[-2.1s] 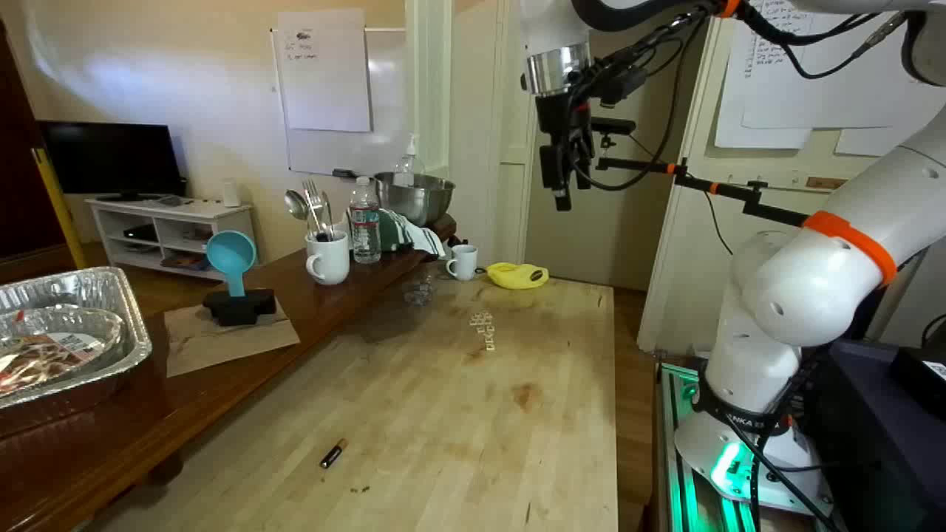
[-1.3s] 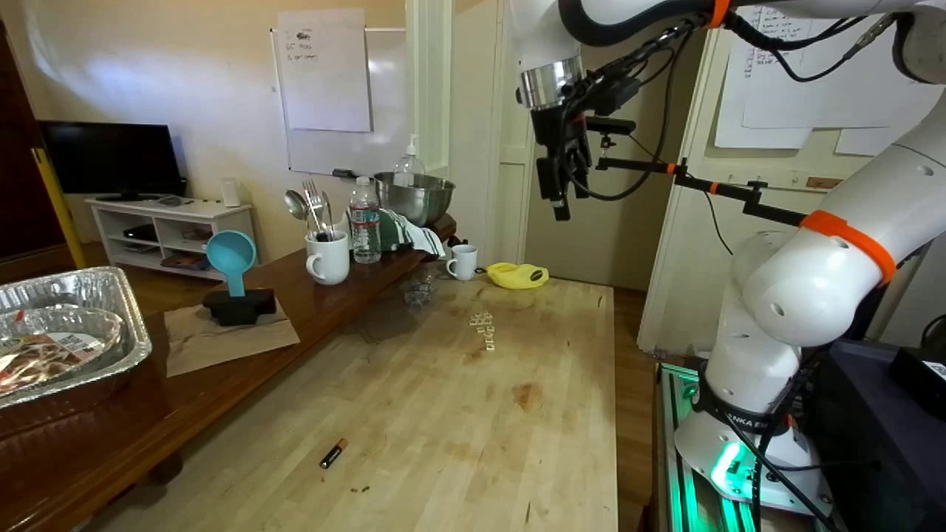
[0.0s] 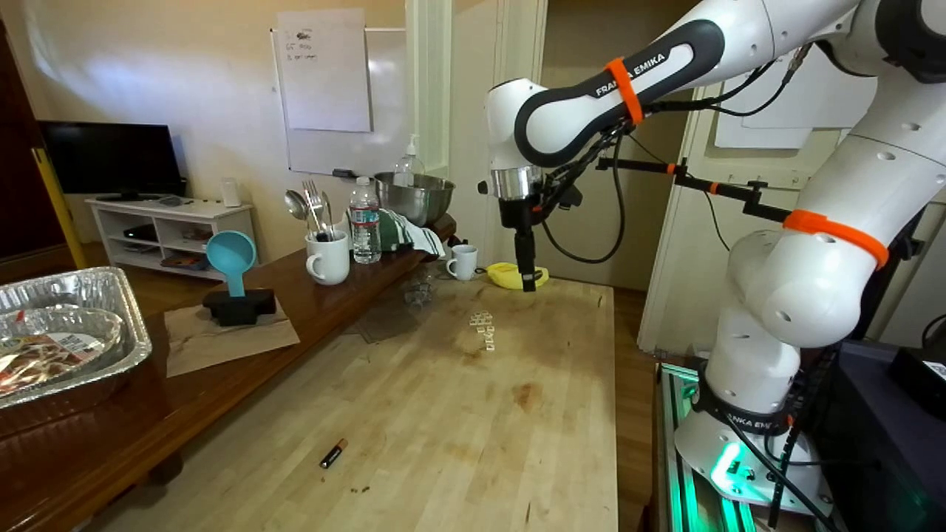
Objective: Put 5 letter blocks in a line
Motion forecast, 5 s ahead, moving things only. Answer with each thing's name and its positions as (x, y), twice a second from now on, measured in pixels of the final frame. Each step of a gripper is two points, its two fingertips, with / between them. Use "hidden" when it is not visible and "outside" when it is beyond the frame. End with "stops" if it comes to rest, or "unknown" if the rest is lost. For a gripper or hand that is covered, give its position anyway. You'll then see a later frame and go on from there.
cream letter block: (491, 347) (491, 347) (491, 347) (491, 347) (491, 347) (491, 347) (490, 348) (483, 353) (474, 360) stops
gripper: (530, 273)/(530, 290) (520, 288)/(521, 307) (508, 312)/(509, 333) (503, 326)/(504, 342) (495, 340)/(495, 344) (492, 345)/(492, 345) (490, 348)/(490, 348) (483, 351)/(483, 351) (474, 359)/(474, 359) (472, 362)/(472, 362) (468, 352)/(468, 353)

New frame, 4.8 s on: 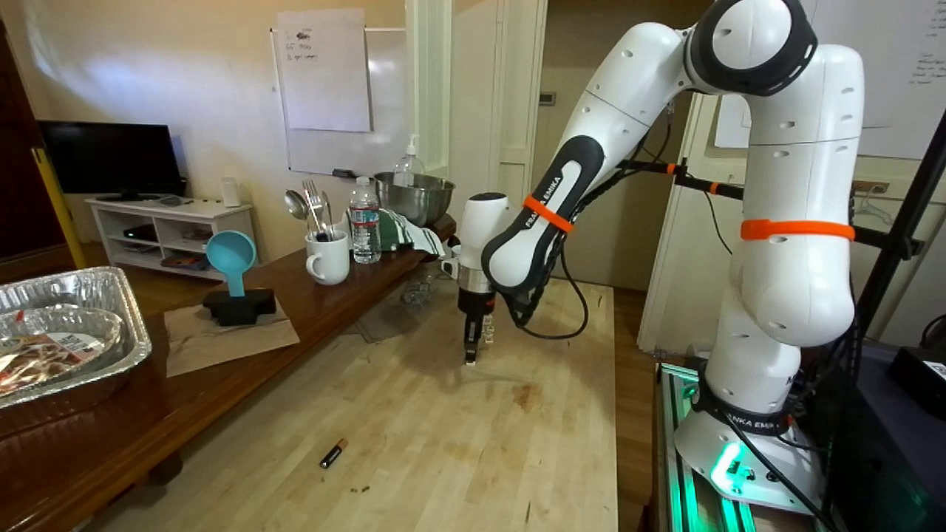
cream letter block: (489, 341) (489, 341) (489, 341) (489, 341) (489, 342) (483, 346) (477, 351) (474, 355) stops
gripper: (471, 359)/(471, 359) (472, 340)/(472, 340) (491, 334)/(491, 335) (493, 333)/(493, 333) (491, 339)/(491, 339) (485, 341)/(485, 341) (478, 348)/(478, 348) (476, 352)/(476, 352) stops

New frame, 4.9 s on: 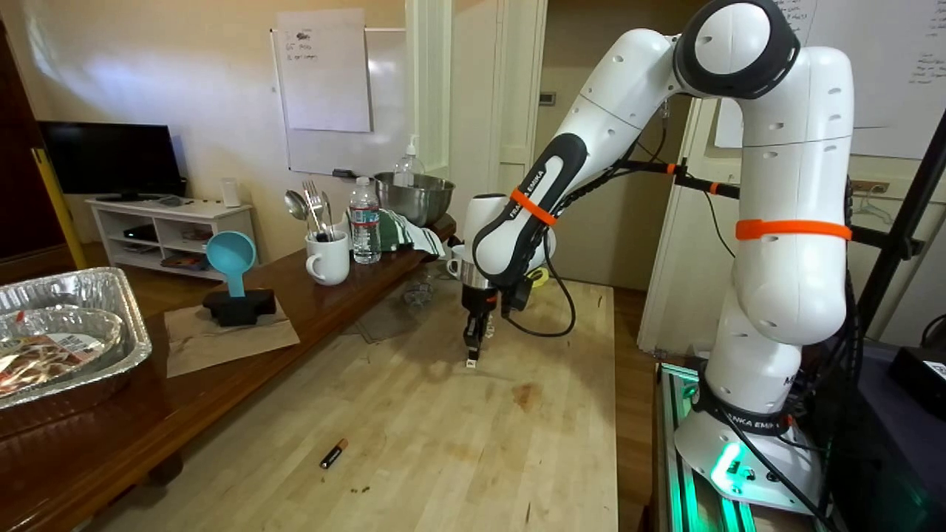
cream letter block: (489, 334) (489, 334) (489, 334) (489, 334) (489, 334) (487, 335) (481, 339) (476, 343) (472, 348) stops
gripper: (474, 358)/(474, 358) (473, 356)/(473, 357) (468, 344)/(468, 344) (480, 328)/(480, 328) (491, 326)/(491, 326) (488, 333)/(487, 333) (482, 334)/(482, 335) (475, 341)/(475, 341) (471, 345)/(471, 345) stops

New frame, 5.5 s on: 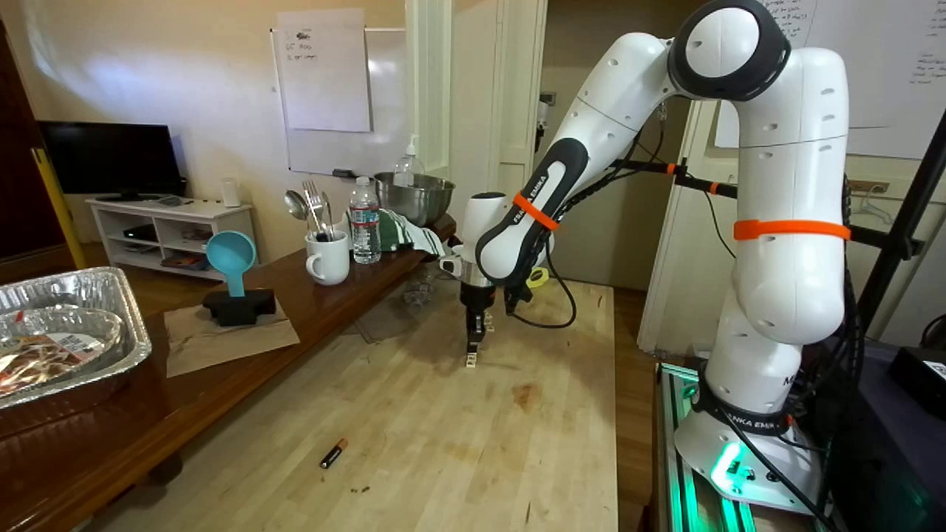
gripper: (471, 351)/(471, 351) (471, 352)/(471, 352) (471, 353)/(471, 353) (471, 353)/(472, 353) (472, 353)/(472, 354) (472, 350)/(472, 351) (470, 343)/(470, 343) (476, 328)/(476, 329) (484, 318)/(484, 318) (492, 312)/(492, 313) (496, 314)/(496, 315)

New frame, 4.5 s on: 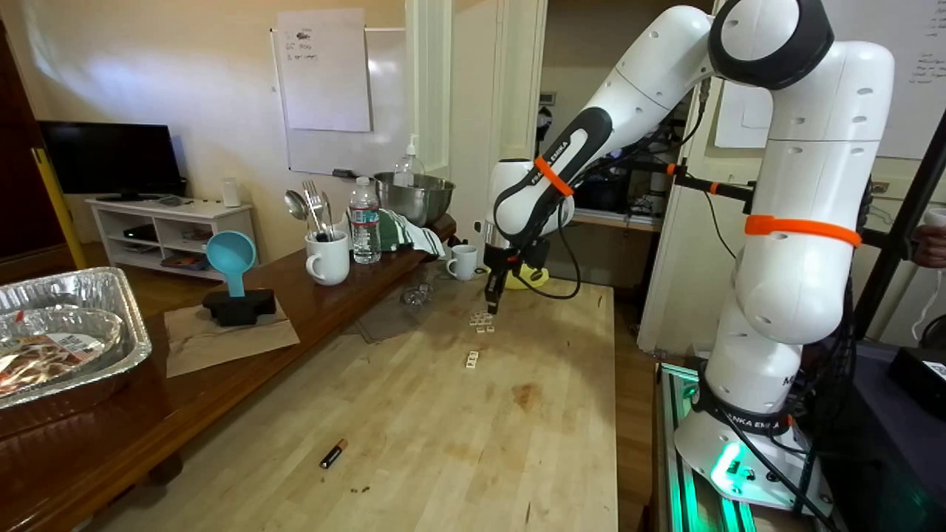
cream letter block: (489, 328) (489, 328) (489, 328) (489, 329) (488, 331) (484, 337) (479, 341) stops
gripper: (492, 312)/(492, 313) (495, 314)/(495, 315) (493, 318)/(493, 318) (492, 326)/(492, 327) (489, 328)/(489, 329) (483, 333)/(483, 333) (479, 337)/(479, 337) stops

